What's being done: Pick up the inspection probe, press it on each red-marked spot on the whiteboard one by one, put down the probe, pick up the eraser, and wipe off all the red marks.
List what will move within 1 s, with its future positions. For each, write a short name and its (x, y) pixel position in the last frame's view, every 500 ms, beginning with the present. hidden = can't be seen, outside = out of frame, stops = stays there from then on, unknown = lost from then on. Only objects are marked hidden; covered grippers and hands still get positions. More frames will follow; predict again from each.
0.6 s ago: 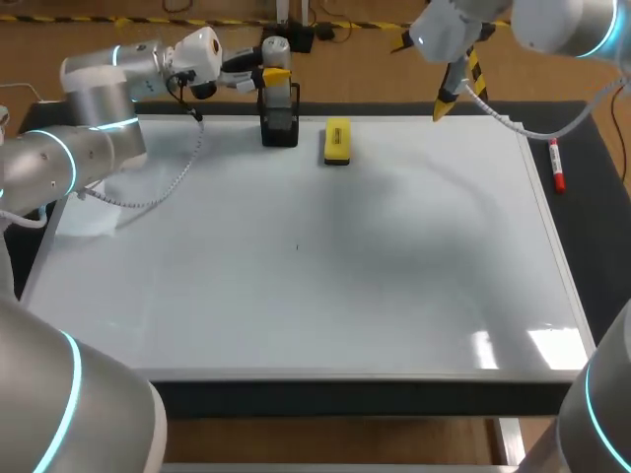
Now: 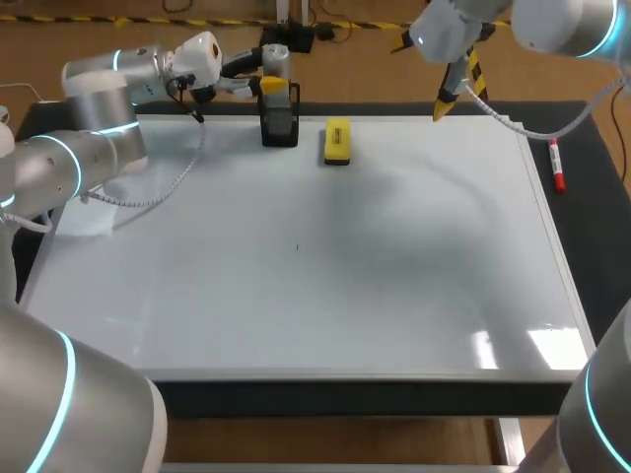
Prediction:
robot's left gripper: (282, 63) (276, 61) (252, 58)

